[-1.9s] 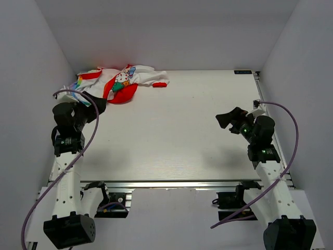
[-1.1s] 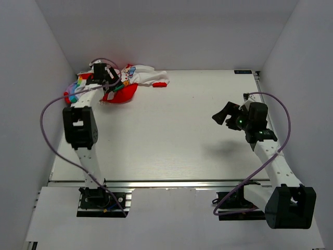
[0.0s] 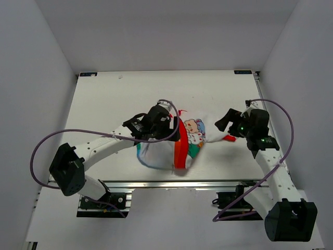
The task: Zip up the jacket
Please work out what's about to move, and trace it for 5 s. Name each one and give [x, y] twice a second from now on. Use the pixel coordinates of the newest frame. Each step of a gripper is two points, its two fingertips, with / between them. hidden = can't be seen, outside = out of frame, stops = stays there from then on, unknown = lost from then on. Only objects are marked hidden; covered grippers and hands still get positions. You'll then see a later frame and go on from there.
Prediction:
white, red and rainbow hooded jacket: [180, 140] [181, 149] [181, 149] [181, 149] [183, 153] [182, 153] [179, 138] [175, 146] [173, 150] stops
robot's left gripper: [163, 133]/[179, 135] [156, 104]/[173, 107] [153, 112]/[167, 114] [167, 125]/[167, 125] [165, 123]/[165, 123] [163, 135]/[163, 135] [145, 96]/[145, 96] [141, 169]/[154, 171] [148, 134]/[165, 135] [149, 150]/[160, 150] [160, 134]/[160, 134]
robot's right gripper: [216, 123]/[229, 127] [215, 128]/[229, 132] [189, 119]/[203, 121] [193, 123]/[195, 123] [201, 135]/[201, 135] [210, 138]/[210, 138] [216, 98]/[216, 98] [218, 141]/[218, 141] [216, 135]/[216, 135] [216, 135]/[216, 135] [217, 127]/[217, 127]

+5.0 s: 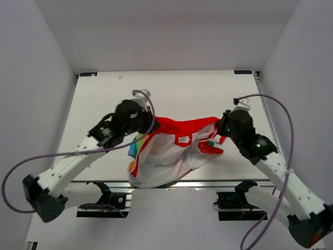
white, red and rainbow hooded jacket: [175, 149] [183, 130] [177, 124] [177, 118] stops
robot's left gripper: [160, 125]/[160, 125] [136, 82]/[136, 82] [167, 67]/[167, 67] [155, 93]/[170, 89] [127, 123]/[142, 116] [114, 138]/[127, 130] [124, 126]/[124, 126] [146, 110]/[146, 110] [133, 127]/[150, 124] [123, 128]/[136, 121] [127, 125]/[131, 123]
robot's right gripper: [218, 123]/[218, 123] [242, 91]/[242, 91] [209, 77]/[209, 77] [191, 96]/[205, 98] [200, 129]/[216, 130] [203, 130]/[218, 131] [206, 127]/[222, 128] [208, 130]/[224, 131] [208, 131]/[224, 133] stops

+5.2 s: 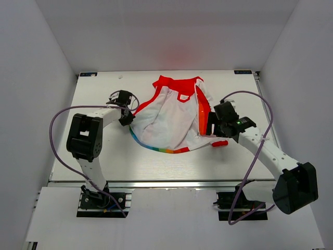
white, red and rainbow hooded jacket: [177, 116] [178, 117] [179, 119] [179, 120] [179, 121] [179, 121] [179, 122] [181, 125] stops
robot's left gripper: [129, 123]/[129, 123] [150, 121]/[150, 121] [165, 149]/[178, 157] [149, 138]/[166, 139] [157, 144]/[174, 145] [156, 143]/[172, 143] [154, 144]/[170, 144] [154, 143]/[170, 144] [155, 144]/[170, 145] stops
robot's right gripper: [209, 132]/[226, 133] [211, 133]/[228, 135] [218, 136]/[234, 140] [207, 135]/[223, 137] [202, 137]/[215, 136] [200, 133]/[208, 132] [204, 129]/[204, 129] [203, 161]/[203, 161] [198, 162]/[205, 161] [199, 164]/[204, 162] [197, 164]/[201, 163]

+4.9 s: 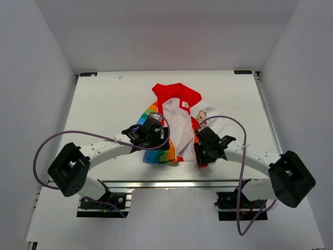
robot's left gripper: [153, 146]/[169, 146] [153, 146]/[169, 147] [152, 147]/[167, 148] [157, 151]/[172, 152] [165, 155]/[176, 156] [168, 156]/[174, 156] [167, 155]/[178, 156] [175, 154]/[181, 155] [172, 154]/[172, 154] [165, 150]/[165, 150] [155, 169]/[158, 170]
robot's right gripper: [197, 164]/[202, 163] [194, 165]/[200, 164] [192, 163]/[192, 163] [193, 154]/[193, 154] [196, 154]/[196, 154] [198, 154]/[198, 154] [198, 155]/[198, 155] [200, 156]/[200, 156] [200, 157]/[200, 157] [178, 150]/[178, 150] [168, 146]/[168, 146]

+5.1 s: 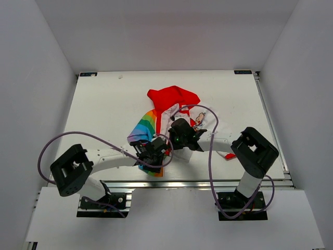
robot's left gripper: [153, 170]/[160, 171] [151, 169]/[162, 171] [151, 171]/[160, 172] [158, 171]/[158, 171] [158, 162]/[158, 162] [168, 145]/[168, 145] [173, 144]/[173, 144] [173, 141]/[173, 141] [168, 133]/[168, 133] [170, 134]/[170, 134] [171, 137]/[171, 137]
robot's right gripper: [168, 146]/[168, 146] [168, 146]/[168, 146] [170, 145]/[170, 145] [172, 145]/[172, 145] [176, 141]/[176, 141] [180, 153]/[180, 153] [176, 141]/[176, 141] [179, 128]/[179, 128] [186, 135]/[186, 135] [180, 143]/[180, 143] [180, 142]/[180, 142]

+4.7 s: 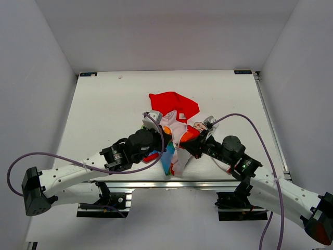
robot's left gripper: [171, 135]/[171, 135] [171, 137]/[171, 137] [171, 138]/[171, 138] [171, 137]/[171, 137] [171, 137]/[171, 137] [171, 138]/[171, 138] [171, 139]/[171, 139] [171, 141]/[171, 141] [172, 145]/[172, 145] [156, 147]/[168, 150] [156, 152]/[169, 155]
robot's right gripper: [180, 143]/[180, 143] [180, 142]/[180, 142] [179, 141]/[179, 141] [179, 141]/[179, 141] [179, 142]/[179, 142] [179, 142]/[179, 142] [179, 142]/[179, 142] [177, 140]/[177, 140] [177, 138]/[177, 138] [175, 144]/[175, 144] [173, 150]/[173, 150]

